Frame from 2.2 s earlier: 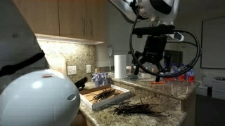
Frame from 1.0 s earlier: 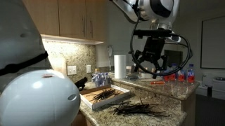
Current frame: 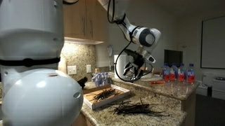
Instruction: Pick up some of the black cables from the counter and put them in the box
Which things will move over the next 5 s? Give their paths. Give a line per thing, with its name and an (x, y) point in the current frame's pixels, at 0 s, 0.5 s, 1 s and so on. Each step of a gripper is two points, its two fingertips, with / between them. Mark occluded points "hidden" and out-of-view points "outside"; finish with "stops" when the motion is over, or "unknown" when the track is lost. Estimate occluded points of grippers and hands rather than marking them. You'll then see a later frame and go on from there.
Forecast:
gripper: (131, 83)/(124, 76) (133, 87)/(126, 80) (137, 97)/(133, 90) (132, 105)/(131, 99) (137, 112)/(135, 106) (137, 111)/(135, 105) (135, 110)/(134, 107) (131, 110)/(131, 110) (131, 110)/(130, 109) (131, 109)/(130, 108) (130, 108)/(130, 108)

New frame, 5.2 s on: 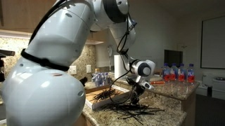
gripper: (130, 108)/(130, 108) (132, 100)/(132, 99) (132, 89)/(131, 89) (130, 81)/(130, 80) (130, 86)/(128, 84) (137, 98)/(132, 94) (132, 104)/(129, 98) (133, 110)/(130, 103) (134, 111)/(131, 105) (133, 109)/(132, 106) (132, 107)/(132, 106)

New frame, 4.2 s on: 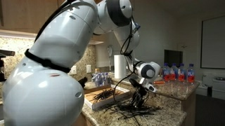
small bunch of black cable ties: (135, 108) (134, 106) (134, 105) (133, 105) (133, 104) (132, 102) (132, 100) (130, 93) (127, 89) (121, 83) (112, 92)
gripper: (134, 110)/(132, 105) (133, 108)/(132, 106) (132, 106)/(132, 106) (132, 108)/(131, 105) (131, 107)/(131, 106) (131, 106)/(131, 106) (133, 103)/(133, 102) (132, 92)/(132, 92) (130, 84)/(129, 84) (122, 73)/(121, 73) (112, 73)/(112, 73)

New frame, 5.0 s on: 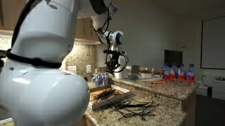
gripper: (112, 73)/(112, 73) (108, 75)/(107, 75) (113, 77)/(107, 76) (124, 78)/(114, 76) (134, 87)/(124, 83) (139, 94)/(130, 88) (138, 95)/(129, 89) (130, 99)/(124, 93) (131, 104)/(127, 98) (130, 107)/(128, 101) (130, 108)/(128, 102)

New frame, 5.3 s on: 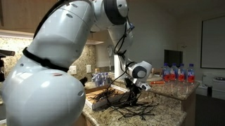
gripper: (130, 108)/(128, 103) (128, 106)/(128, 105) (128, 106)/(128, 105) (129, 107)/(128, 103) (128, 106)/(126, 100) (127, 109)/(125, 103) (127, 109)/(126, 104) (126, 106)/(126, 104) (125, 104)/(125, 104) (126, 105)/(126, 103) (128, 102)/(127, 96)

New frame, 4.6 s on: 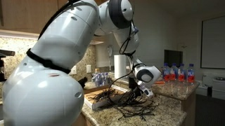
gripper: (126, 105)/(126, 102) (128, 102)/(127, 95) (124, 104)/(122, 96) (120, 103)/(119, 98) (120, 103)/(120, 100) (123, 105)/(122, 97) (126, 105)/(124, 97) (125, 105)/(124, 98) (123, 105)/(123, 103) (123, 104)/(123, 103) (125, 99)/(125, 98)

